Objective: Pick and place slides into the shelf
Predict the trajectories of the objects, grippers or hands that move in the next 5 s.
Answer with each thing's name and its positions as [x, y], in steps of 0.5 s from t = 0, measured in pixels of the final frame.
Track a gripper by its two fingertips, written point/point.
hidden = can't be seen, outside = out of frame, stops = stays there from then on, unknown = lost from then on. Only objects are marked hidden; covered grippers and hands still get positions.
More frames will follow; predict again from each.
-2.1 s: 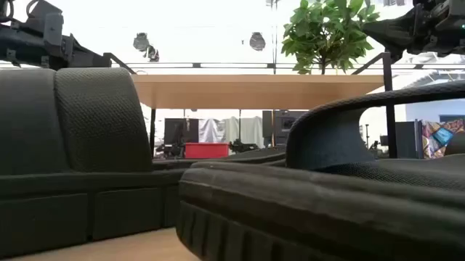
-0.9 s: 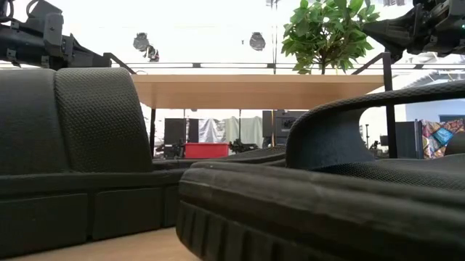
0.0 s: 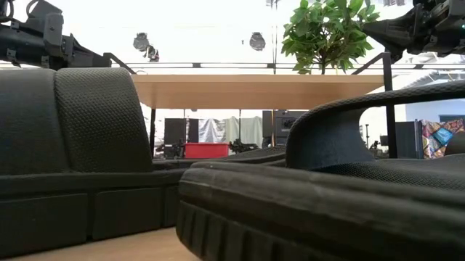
robot's left gripper: [113, 63]/[113, 62] [113, 63]/[113, 62] [113, 63]/[113, 62] [113, 63]/[113, 62] [113, 63]/[113, 62] [113, 63]/[113, 62] [113, 61]/[113, 60] [114, 58]/[114, 56] [114, 50]/[114, 48] [113, 40]/[113, 39] [113, 44]/[113, 42]
robot's right gripper: [366, 28]/[366, 28] [366, 28]/[366, 28] [366, 28]/[366, 28] [366, 28]/[366, 28] [366, 28]/[366, 28] [366, 28]/[366, 28] [366, 27]/[366, 27] [366, 27]/[366, 27] [367, 24]/[367, 25] [381, 33]/[377, 39] [402, 53]/[397, 58]

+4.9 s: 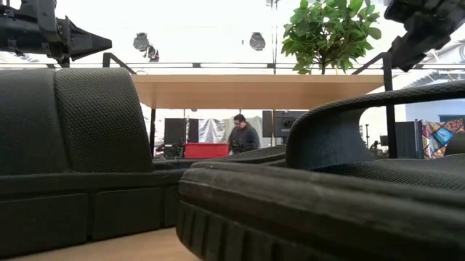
black slide sandal: [461, 154] [461, 154] [461, 154] [461, 154] [461, 154] [461, 154] [461, 154] [461, 154] [459, 154] [447, 152] [440, 145]
robot's left gripper: [113, 43]/[113, 42] [114, 48]/[114, 47] [114, 59]/[114, 58] stops
robot's right gripper: [390, 60]/[386, 65] [458, 42]/[458, 43] outside outside outside outside outside outside outside outside outside

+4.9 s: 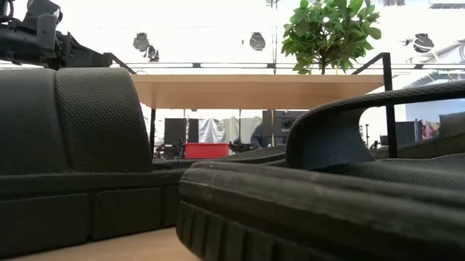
black slide sandal: [440, 146] [437, 139] [439, 134] [438, 113] [400, 26] [346, 28] [293, 30] [284, 36] [286, 42] stops
wooden shelf with black frame: [256, 109] [253, 108] [243, 104] [243, 104] [243, 104] [243, 104] [243, 104] [241, 105] stops
black slide sandal: [349, 185] [349, 185] [349, 185] [346, 186] [336, 188] stops
robot's left gripper: [114, 61]/[114, 60] [114, 61]/[114, 60] [114, 61]/[114, 60] [114, 61]/[114, 60] [114, 61]/[114, 60] [114, 61]/[114, 60] [114, 60]/[114, 59] [114, 60]/[114, 59] [114, 60]/[114, 58] [112, 64]/[113, 63] [111, 83]/[111, 82]
robot's right gripper: outside outside outside outside outside outside outside [307, 38]/[307, 37] [308, 41]/[303, 33] outside [364, 20]/[364, 19]

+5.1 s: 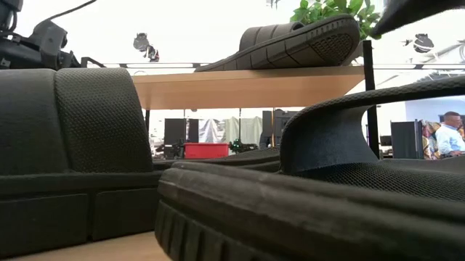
black slide sandal: [287, 45] [287, 45] [293, 51] [298, 57] stops
robot's left gripper: [110, 85]/[111, 84] [115, 102]/[115, 101] [125, 104]/[125, 102] [125, 108]/[125, 106] [126, 107]/[127, 106] [113, 117]/[115, 117] [117, 44]/[119, 43] [176, 23]/[177, 21] [242, 47]/[244, 42] [256, 59]/[264, 25] [268, 59]/[278, 20]
robot's right gripper: [371, 35]/[371, 35] [374, 69]/[374, 69] [364, 76]/[364, 76] [368, 77]/[368, 77] [379, 70]/[379, 70] [411, 56]/[411, 56] [408, 17]/[408, 17] outside [396, 8]/[396, 8] [399, 12]/[399, 12] [378, 16]/[378, 16]

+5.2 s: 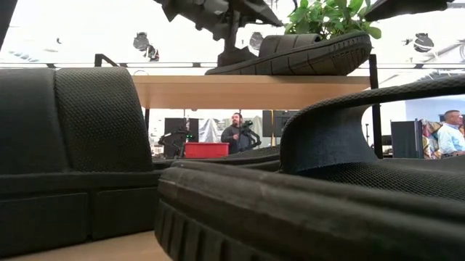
black slide sandal: [298, 57] [298, 57] [298, 57] [293, 50] [282, 36] [270, 22] [272, 29] [284, 49] [280, 58] [272, 64] [270, 68]
robot's left gripper: [273, 64]/[283, 24] [281, 51]/[289, 18] [283, 47]/[289, 19] [292, 64]/[298, 37] [279, 36]/[279, 34] outside outside [256, 38]/[256, 38] [255, 50]/[255, 50] [245, 55]/[245, 55] [254, 73]/[249, 70]
robot's right gripper: [366, 19]/[366, 19] [359, 29]/[359, 29] [359, 29]/[359, 29] [359, 31]/[359, 31] [357, 27]/[357, 27] [355, 23]/[355, 23] [359, 9]/[359, 9] [363, 6]/[363, 6] stops

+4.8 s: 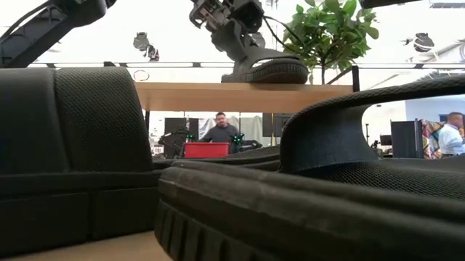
robot's left gripper: [248, 65]/[247, 64] [259, 75]/[249, 68] [247, 54]/[242, 50] [229, 72]/[229, 72] [225, 85]/[225, 85] [235, 90]/[235, 90] [231, 89]/[231, 89] [240, 93]/[240, 93] [235, 79]/[235, 79] [213, 1]/[213, 1] [160, 36]/[160, 36]
robot's right gripper: [364, 7]/[364, 7] [365, 7]/[365, 7] [367, 8]/[367, 8] [367, 8]/[367, 8] [367, 8]/[367, 8] [366, 5]/[366, 5] [366, 5]/[366, 5] [366, 5]/[366, 5] [366, 5]/[366, 5] outside [393, 10]/[393, 10]

